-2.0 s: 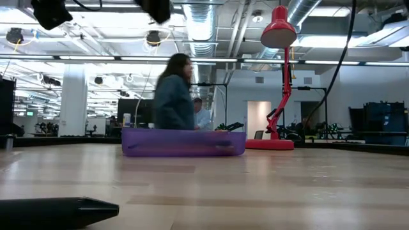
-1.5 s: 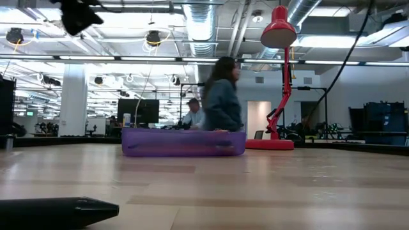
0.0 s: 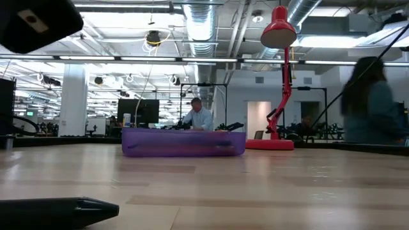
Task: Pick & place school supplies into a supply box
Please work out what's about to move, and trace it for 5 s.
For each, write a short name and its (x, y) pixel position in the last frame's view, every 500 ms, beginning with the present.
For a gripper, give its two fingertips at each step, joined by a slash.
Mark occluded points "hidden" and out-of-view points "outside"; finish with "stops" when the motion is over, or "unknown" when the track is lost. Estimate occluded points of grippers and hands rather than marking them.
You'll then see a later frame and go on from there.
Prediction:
black pen: (45, 214) (43, 217) (40, 220) (38, 222) (38, 222) (36, 217) (25, 193) (22, 187) (19, 183) (41, 167) (148, 96)
robot's left gripper: outside outside outside outside outside outside outside outside (4, 226)/(0, 229) (85, 202)/(83, 203) (212, 121)/(212, 119)

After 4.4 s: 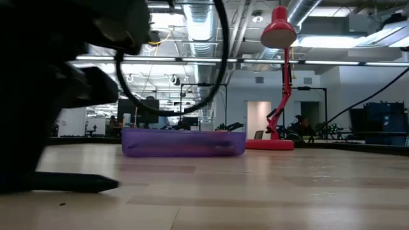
black pen: (19, 181) (127, 110) (212, 50) (190, 101) (187, 127) (185, 143) stops
robot's left gripper: (61, 212)/(58, 214) (198, 148)/(198, 147) (223, 51)/(222, 50) (202, 100)/(202, 99) (195, 116)/(195, 113) (195, 95)/(193, 86) (172, 27)/(160, 2) (88, 3)/outside outside outside outside

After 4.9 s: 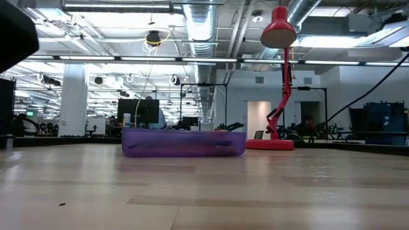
black pen: hidden hidden hidden hidden hidden (13, 215) hidden hidden (27, 173) (100, 133) (157, 76)
robot's left gripper: outside outside outside outside outside outside outside outside outside (104, 153)/(103, 152) (169, 50)/(168, 48)

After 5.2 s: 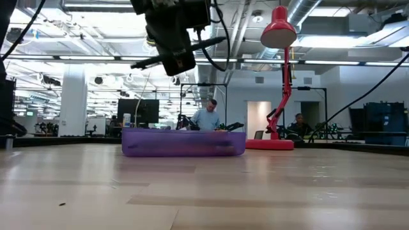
black pen: (178, 52) (171, 111) (167, 135) (167, 135) (167, 135) (182, 134) (203, 133) stops
robot's left gripper: (180, 55)/(179, 53) (195, 81)/(195, 80) (189, 93)/(190, 82) (153, 113)/(155, 110) (147, 131)/(149, 130) (159, 132)/(161, 132) (173, 134)/(176, 134) (167, 103)/(169, 103) (137, 100)/(138, 100) (124, 84)/(125, 84) (107, 107)/(109, 107)
robot's right gripper: outside outside outside outside outside outside outside (261, 2)/(256, 14) (243, 101)/(247, 103) (235, 100)/(240, 103) (251, 136)/(255, 137)

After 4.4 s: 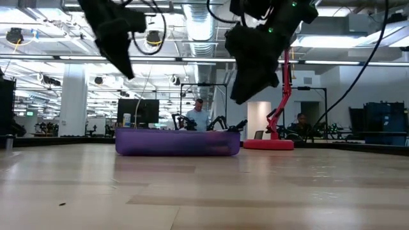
robot's left gripper: (132, 79)/(133, 78) (107, 107)/(109, 107) (111, 105)/(113, 105) stops
robot's right gripper: (234, 101)/(238, 105) (249, 129)/(253, 130) (244, 128)/(249, 130) (238, 122)/(243, 124) (236, 124)/(240, 126) (235, 124)/(239, 126) (238, 125)/(246, 129) (238, 125)/(244, 128) (235, 124)/(241, 127) (237, 129)/(242, 132) (239, 130)/(240, 131)

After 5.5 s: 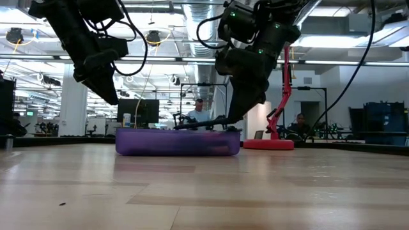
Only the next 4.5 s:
black pen: (180, 143) (180, 143) (180, 143) (180, 143) (180, 143) (180, 143) (184, 144) (200, 145) (217, 147) (231, 149)
black pen: (207, 123) (191, 105) (183, 126) (179, 138) (179, 138) (179, 138) (183, 139) (196, 139) (211, 141) (222, 142)
purple supply box: (178, 142) (178, 142) (178, 142) (178, 142) (178, 142) (178, 142) (181, 142) (193, 144) (204, 146) (207, 148)
robot's left gripper: (114, 104)/(116, 104) (121, 101)/(123, 100) (120, 101)/(123, 101) (125, 104)/(127, 104) (132, 117)/(135, 116) (148, 135)/(151, 134) (150, 142)/(152, 142) (143, 149)/(146, 149) (140, 144)/(142, 142) (125, 149)/(127, 147)
robot's right gripper: (231, 121)/(231, 122) (211, 107)/(212, 108) (204, 128)/(206, 129) (203, 116)/(207, 120) (188, 99)/(192, 105) (185, 100)/(189, 106) (194, 106)/(198, 111) (218, 121)/(220, 124) (235, 138)/(237, 140) (234, 138)/(236, 139)

